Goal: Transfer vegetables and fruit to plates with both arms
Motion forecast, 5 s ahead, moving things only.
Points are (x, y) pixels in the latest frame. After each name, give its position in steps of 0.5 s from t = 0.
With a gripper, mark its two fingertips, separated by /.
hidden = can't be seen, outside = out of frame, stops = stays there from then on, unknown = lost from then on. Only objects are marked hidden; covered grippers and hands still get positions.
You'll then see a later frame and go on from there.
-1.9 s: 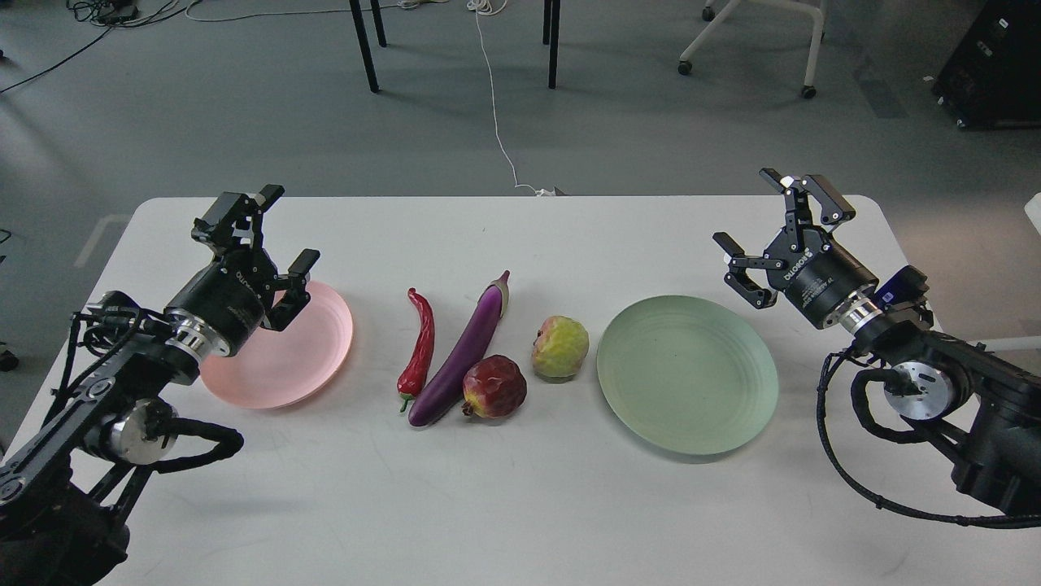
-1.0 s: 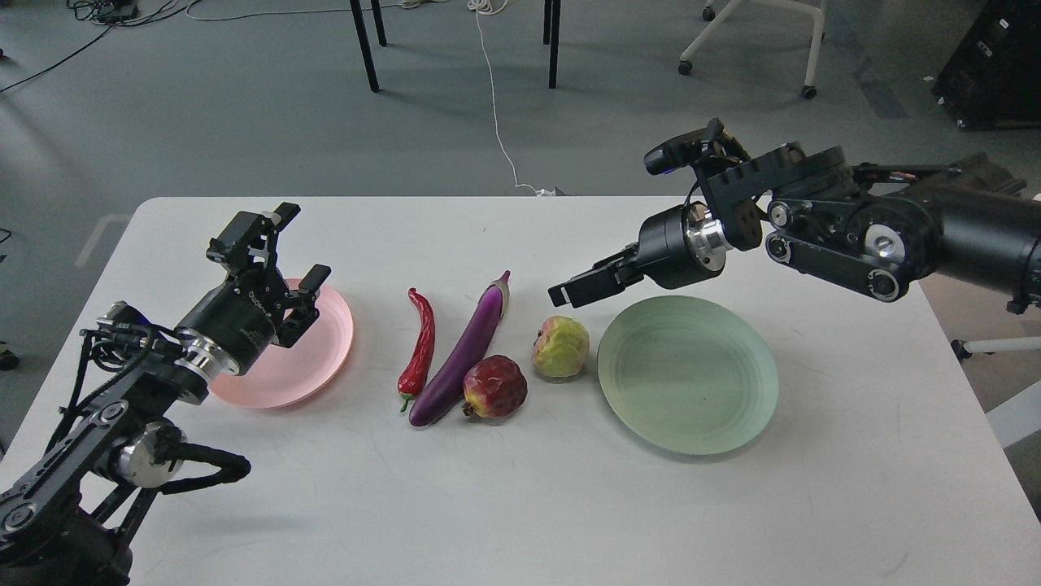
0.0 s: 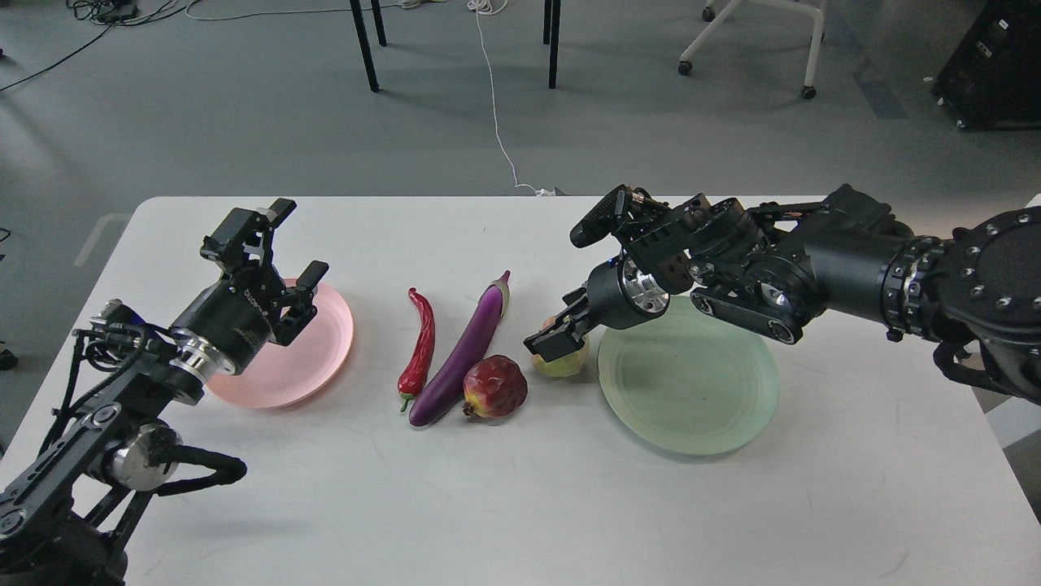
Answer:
yellow-green fruit: (560, 348) (620, 327) (680, 305) (718, 331) (727, 345) (727, 343) (727, 343) (727, 343) hidden hidden (727, 343)
dark red pomegranate: (494, 387) (494, 387) (494, 387) (494, 387) (494, 387) (494, 387) (494, 387) (494, 387) (490, 390) (486, 392) (499, 367)
robot's right gripper: (538, 347)/(573, 308) (553, 351)/(570, 329) (620, 282)/(640, 262) (709, 340)/(747, 303) (560, 342)/(593, 297) (503, 375)/(534, 327) (487, 378)/(521, 337) (490, 390)/(525, 350) (478, 398)/(516, 365) (486, 398)/(503, 384) (505, 371)/(522, 353)

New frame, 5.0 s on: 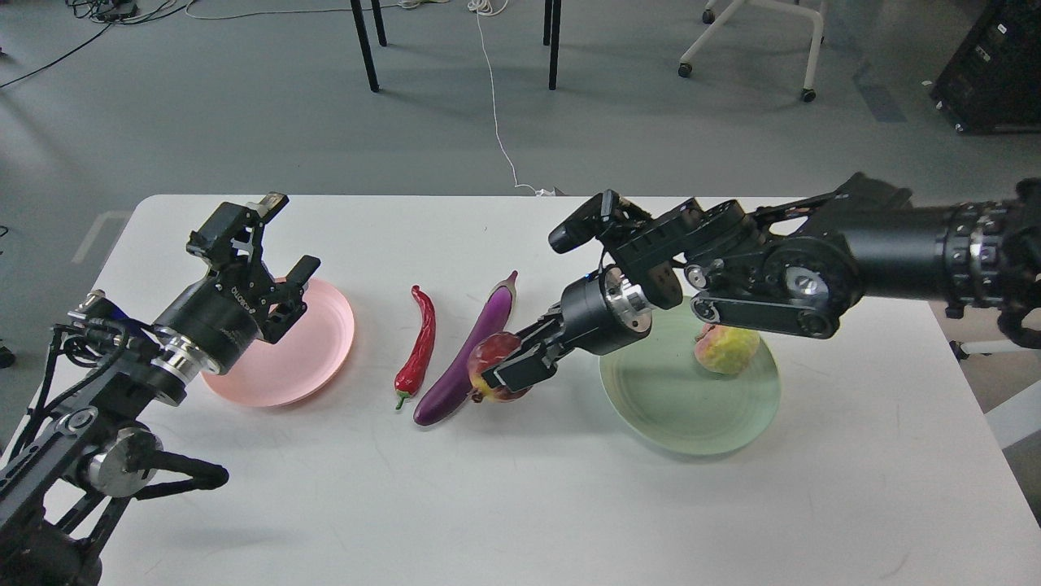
dark red pomegranate: (499, 366) (638, 370) (682, 376) stops
purple eggplant: (468, 352) (464, 352) (464, 352) (465, 352) (465, 352) (465, 346) (412, 303) (266, 324) (253, 352) hidden (254, 348)
robot's left gripper: (277, 196)/(308, 254) (282, 192)/(314, 251) (288, 166)/(298, 220) (515, 308)/(469, 271) (508, 333)/(468, 293) (476, 341)/(463, 329) (458, 288)/(451, 283) (274, 327)/(227, 309) (306, 271)/(253, 247) (459, 318)/(416, 286) (429, 334)/(416, 325)
robot's right gripper: (513, 368)/(529, 350) (666, 374)/(696, 328) (622, 209)/(656, 228) (791, 143)/(753, 203) (814, 148)/(773, 207) (814, 148)/(773, 206) (812, 148)/(771, 207) (807, 150)/(766, 209) (808, 149)/(767, 208) (817, 154)/(776, 212) (822, 152)/(780, 210)

